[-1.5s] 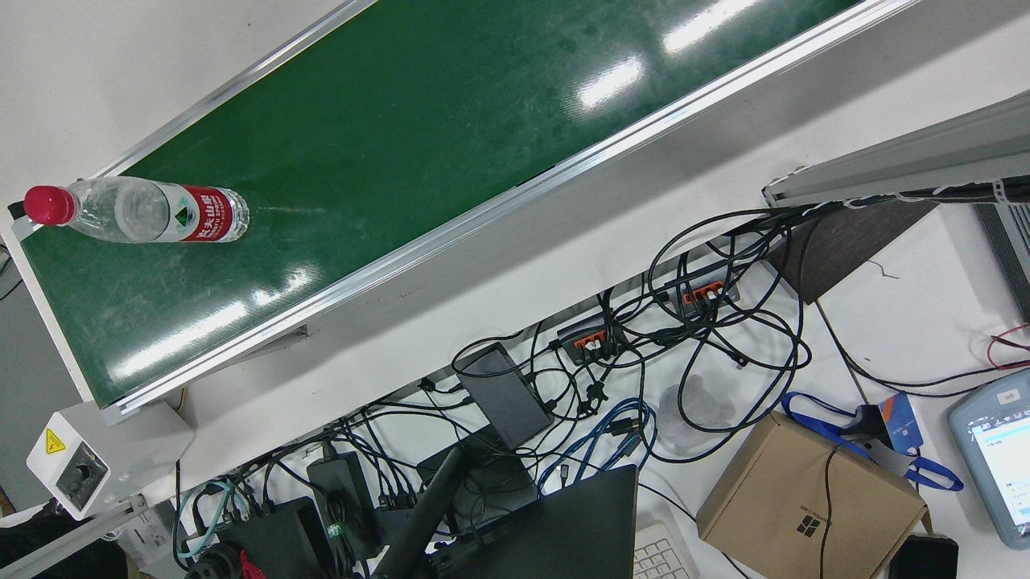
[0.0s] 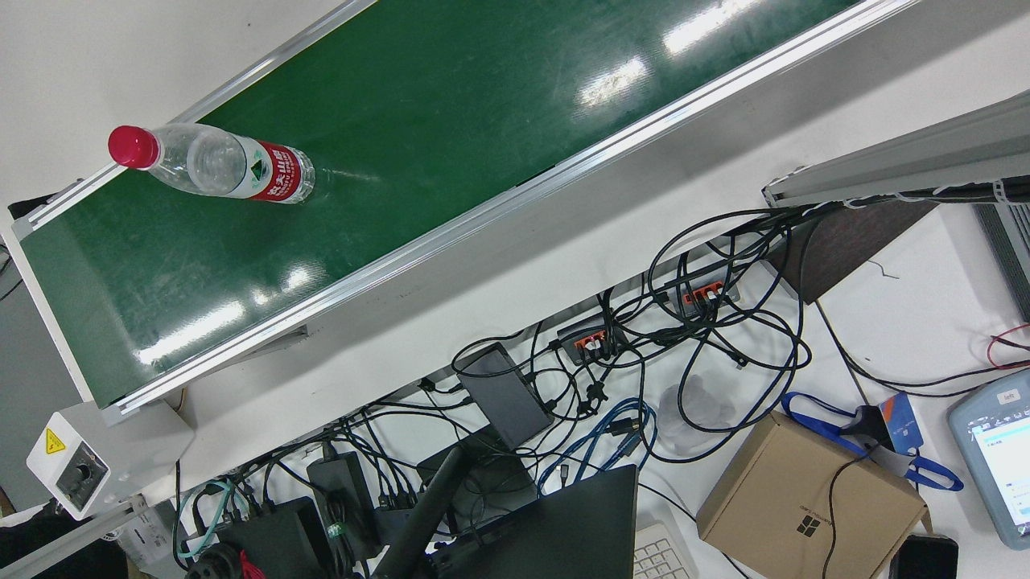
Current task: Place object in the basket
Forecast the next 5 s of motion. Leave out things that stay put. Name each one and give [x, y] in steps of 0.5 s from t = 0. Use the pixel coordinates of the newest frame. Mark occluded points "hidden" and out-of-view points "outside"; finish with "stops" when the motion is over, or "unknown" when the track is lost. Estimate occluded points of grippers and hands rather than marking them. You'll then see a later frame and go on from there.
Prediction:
clear water bottle with red cap and label: [216, 162] [244, 145] [273, 127] [303, 108] [332, 88] [361, 69] [393, 50] [426, 31] [459, 11] [490, 1] [522, 0]

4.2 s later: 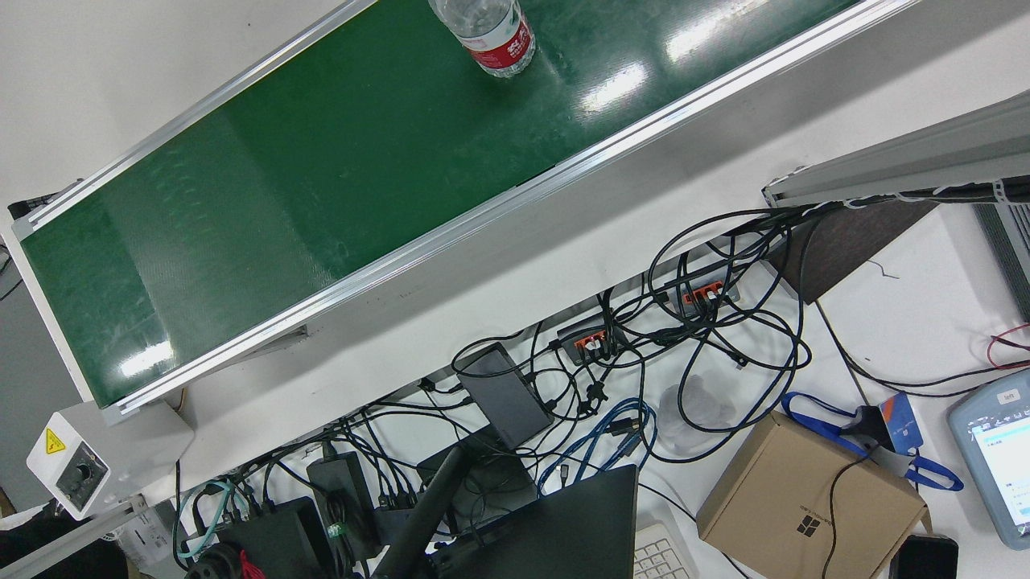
clear water bottle with red cap and label: [475, 2] [506, 1] [538, 0] [572, 0] [589, 0] hidden hidden hidden hidden hidden hidden

